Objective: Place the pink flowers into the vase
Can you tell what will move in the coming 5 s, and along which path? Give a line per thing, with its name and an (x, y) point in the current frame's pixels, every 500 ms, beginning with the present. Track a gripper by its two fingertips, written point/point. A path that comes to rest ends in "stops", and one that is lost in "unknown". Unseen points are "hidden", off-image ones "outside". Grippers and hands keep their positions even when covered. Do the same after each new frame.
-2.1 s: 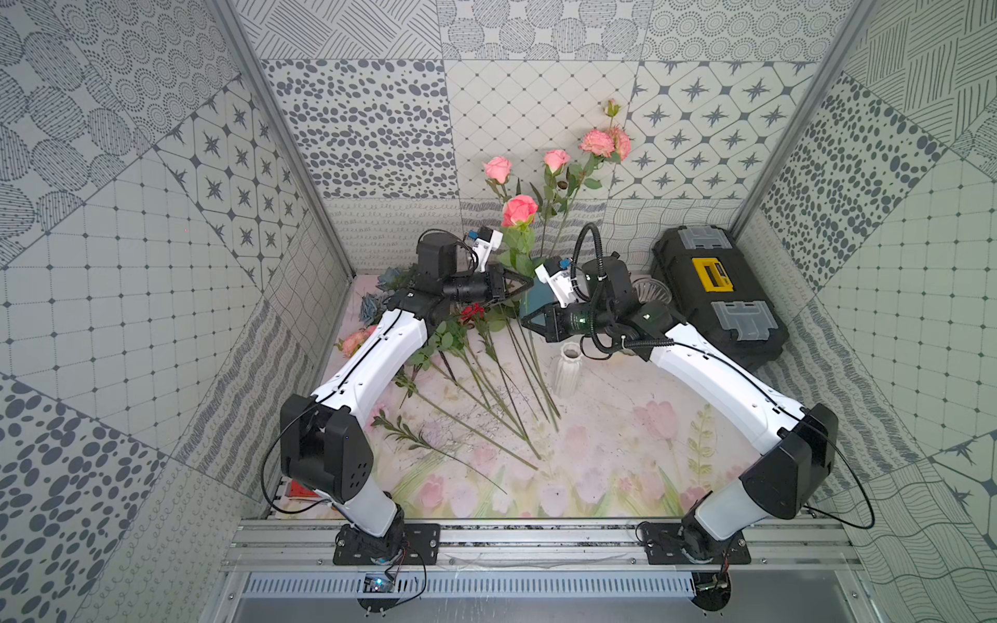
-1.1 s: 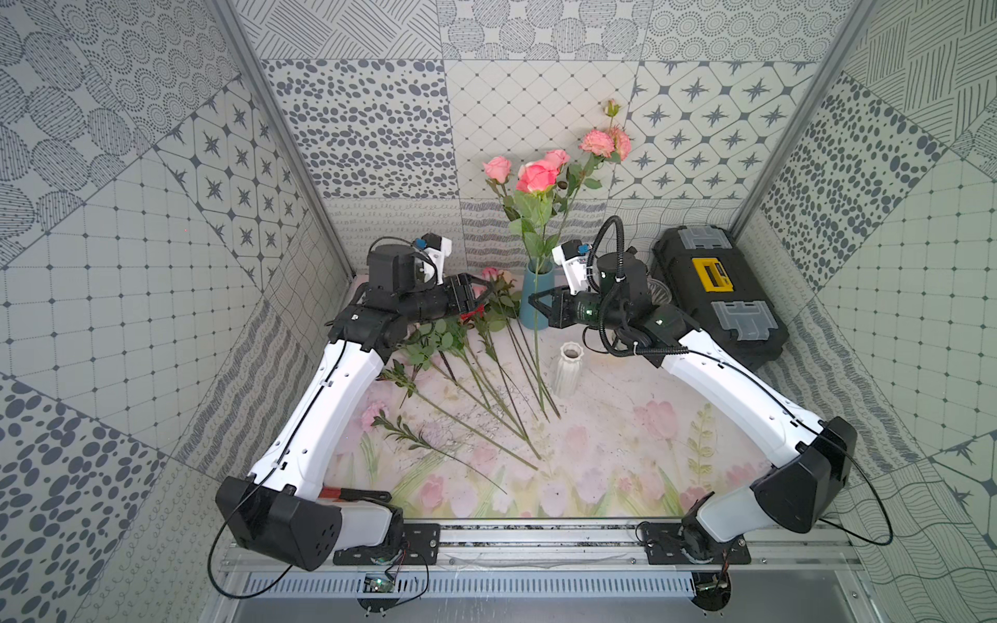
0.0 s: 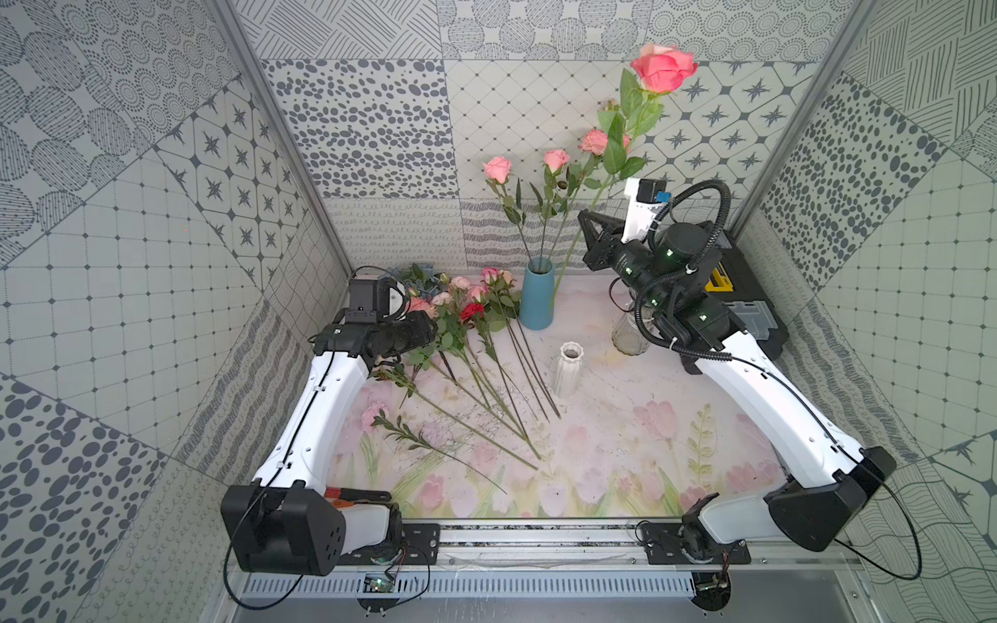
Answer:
single coral-pink rose: (622, 160) (693, 136) (713, 143) (708, 175) (710, 215) (697, 236) (679, 245) stops
robot's left gripper: (416, 335)/(436, 327) (415, 336)/(435, 328) (415, 337)/(435, 329) (415, 338)/(435, 329) (416, 339)/(435, 330) (416, 339)/(436, 330) (415, 339)/(437, 329) (419, 341)/(435, 334) (427, 347)/(442, 338) (442, 348)/(457, 339) (454, 354)/(467, 346)
robot's right gripper: (581, 214)/(582, 214) (641, 188)/(643, 188) (674, 191)/(676, 191) (674, 218)/(677, 218) (677, 253)/(679, 254) (667, 270)/(668, 270) (658, 269)/(675, 276) (650, 283)/(671, 290) (612, 317)/(634, 319) (593, 324)/(611, 322) (591, 326)/(609, 324)

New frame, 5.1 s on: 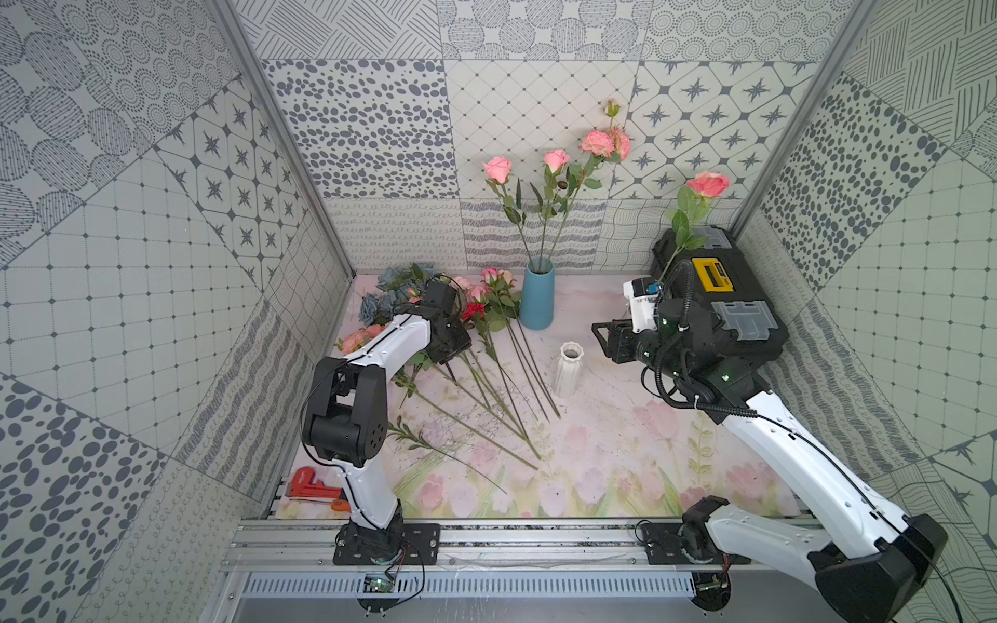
salmon-pink flower spray with bud: (452, 350) (452, 350) (452, 350) (451, 350) (447, 340) (443, 321) (434, 303) (440, 298) (459, 294) (475, 290) (482, 288)
robot's left gripper: (454, 355)/(467, 347) (455, 360)/(466, 352) (458, 360)/(465, 353) (460, 360)/(461, 359) (458, 352)/(460, 351) (452, 322)/(454, 321) (432, 300)/(433, 299) (442, 302)/(443, 301) (465, 298)/(466, 297) (483, 298)/(484, 297) (490, 294)/(491, 294)
robot's right gripper: (592, 327)/(611, 324) (596, 326)/(615, 323) (597, 327)/(616, 325) (598, 329)/(617, 327) (597, 331)/(617, 328) (596, 331)/(615, 328) (591, 333)/(611, 330) (582, 326)/(602, 324) (560, 323)/(580, 319) (520, 321)/(536, 315) (496, 314)/(508, 309)

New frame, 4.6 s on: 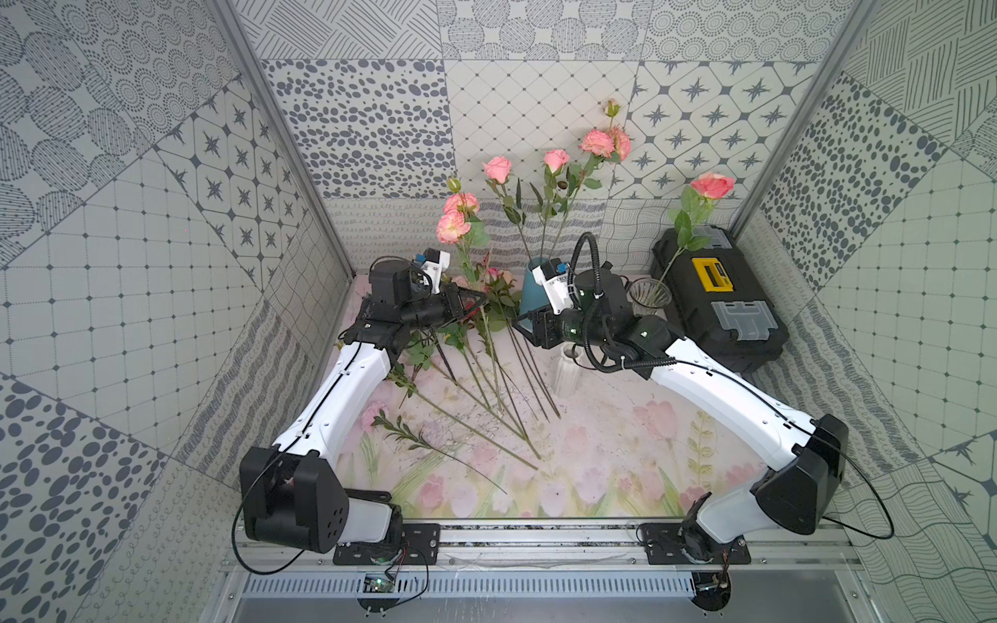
salmon-pink flower spray with bud: (478, 290) (483, 287) (485, 285) (477, 285) (480, 280) (492, 284) (501, 282) (508, 264) (517, 235) (542, 193) (578, 164)
robot's left gripper: (485, 297)/(486, 297) (491, 294)/(491, 294) (493, 295)/(493, 295) (493, 293)/(494, 293) (488, 297)/(496, 290) (460, 293)/(477, 286) (427, 318)/(447, 311) (421, 324)/(441, 315) stops
robot's right gripper: (513, 321)/(528, 316) (493, 311)/(505, 307) (486, 311)/(495, 307) (487, 309)/(488, 309) (488, 305)/(490, 304) (498, 310)/(499, 310) (507, 311)/(508, 310) (507, 292)/(508, 292) (513, 275)/(515, 274) (531, 242)/(533, 242) (560, 221)/(562, 221)

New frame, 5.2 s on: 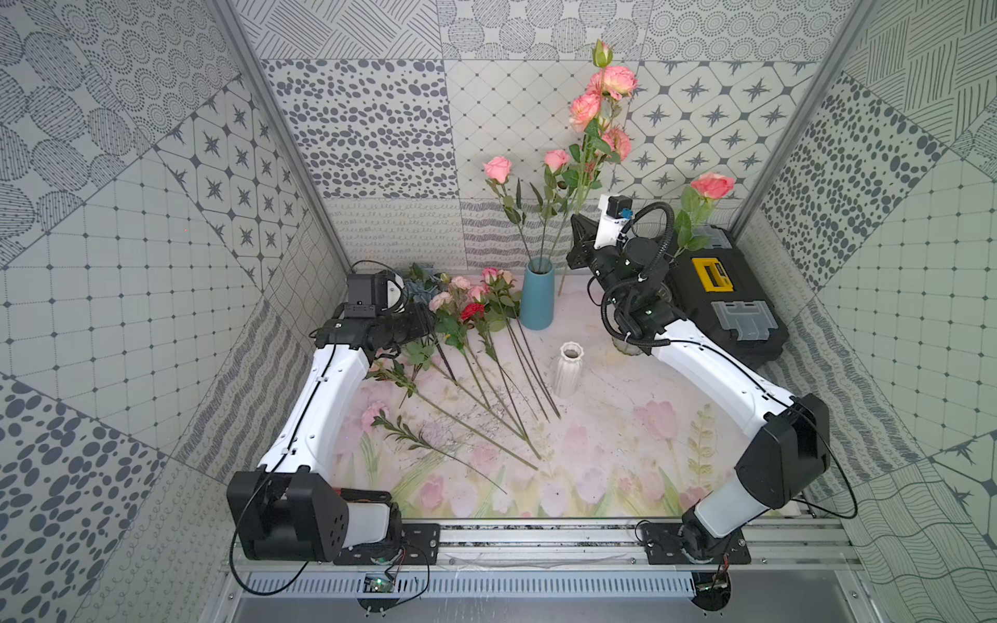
salmon-pink flower spray with bud: (592, 153) (636, 143) (678, 137) (693, 145) (699, 155) (692, 162) (668, 192) (665, 228) (665, 246) stops
robot's right gripper: (572, 217)/(574, 216) (611, 212)/(613, 212) (646, 207)/(648, 207) (672, 208)/(674, 208) (671, 223)/(673, 223) (673, 220)/(675, 220) (655, 240)/(657, 240) (647, 271)/(649, 271) (644, 286)/(648, 286) (645, 284)/(662, 288) (613, 289)/(633, 290)

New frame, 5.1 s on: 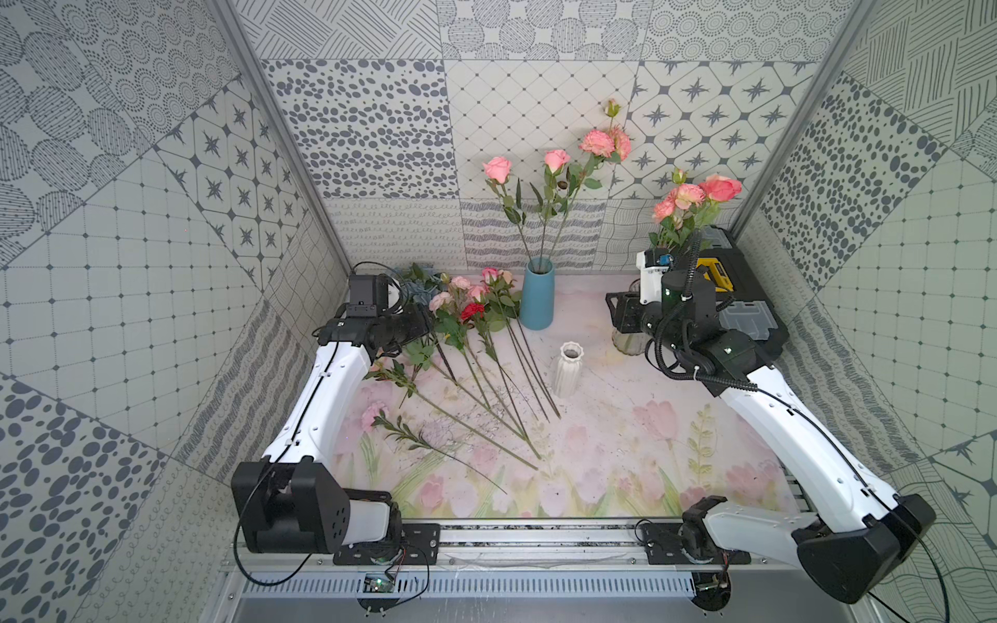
pale pink flower spray with bud: (474, 346) (474, 346) (474, 346) (474, 346) (474, 346) (475, 344) (472, 335) (458, 310) (436, 287) (452, 285) (459, 286)
robot's left gripper: (414, 330)/(435, 319) (442, 340)/(458, 332) (459, 351)/(471, 343) (468, 352)/(478, 344) (470, 351)/(479, 344) (474, 348)/(476, 347) (469, 338)/(470, 337) (452, 316)/(453, 315) (433, 295)/(434, 294) (459, 292)/(460, 291) (466, 295)/(466, 295)
robot's right gripper: (608, 296)/(628, 296) (594, 321)/(612, 318) (598, 321)/(616, 317) (598, 320)/(617, 316) (600, 320)/(618, 316) (601, 320)/(620, 317) (602, 320)/(621, 317) (600, 321)/(619, 318) (589, 323)/(605, 319) (560, 323)/(574, 318) (524, 328)/(537, 321)

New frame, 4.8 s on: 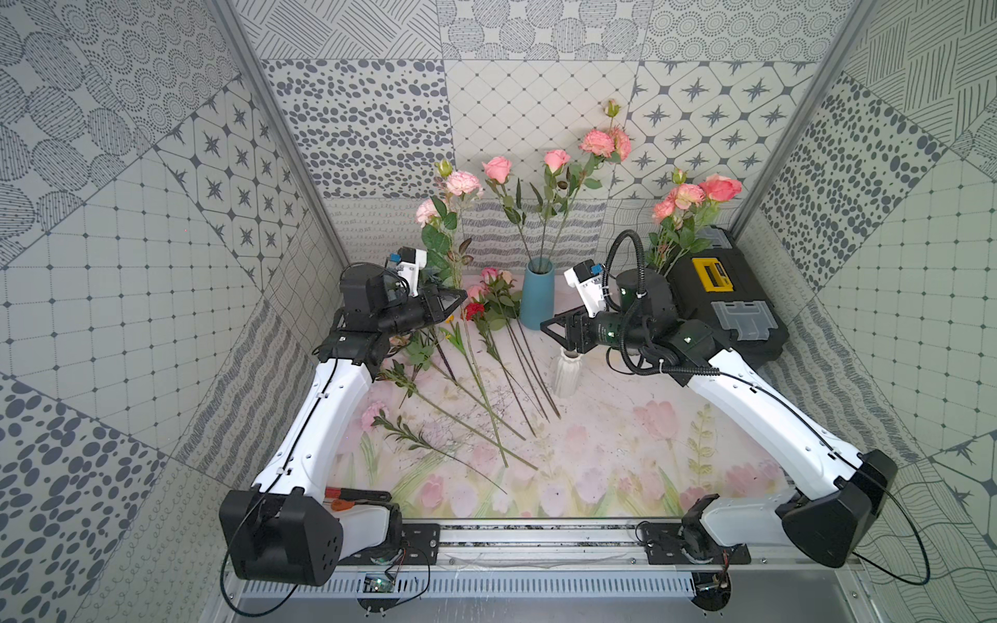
pale pink flower spray with bud: (458, 285) (461, 288) (468, 293) (472, 296) (474, 297) (474, 297) (472, 296) (470, 293) (478, 284) (482, 270) (480, 248)
robot's left gripper: (464, 295)/(465, 294) (467, 296)/(467, 296) (474, 300)/(475, 300) (478, 302)/(478, 302) (477, 302)/(478, 302) (477, 302)/(478, 302) (477, 302)/(478, 302) (472, 304)/(481, 300) (464, 304)/(479, 298) (447, 302)/(464, 294) (428, 306)/(448, 296)
robot's right gripper: (540, 327)/(553, 321) (505, 330)/(517, 323) (492, 330)/(503, 323) (474, 330)/(484, 323) (471, 331)/(479, 326) (470, 345)/(477, 340) (474, 346)/(475, 346) (478, 349)/(479, 348) (483, 339)/(484, 339) (488, 330)/(489, 329) (485, 308)/(486, 307)

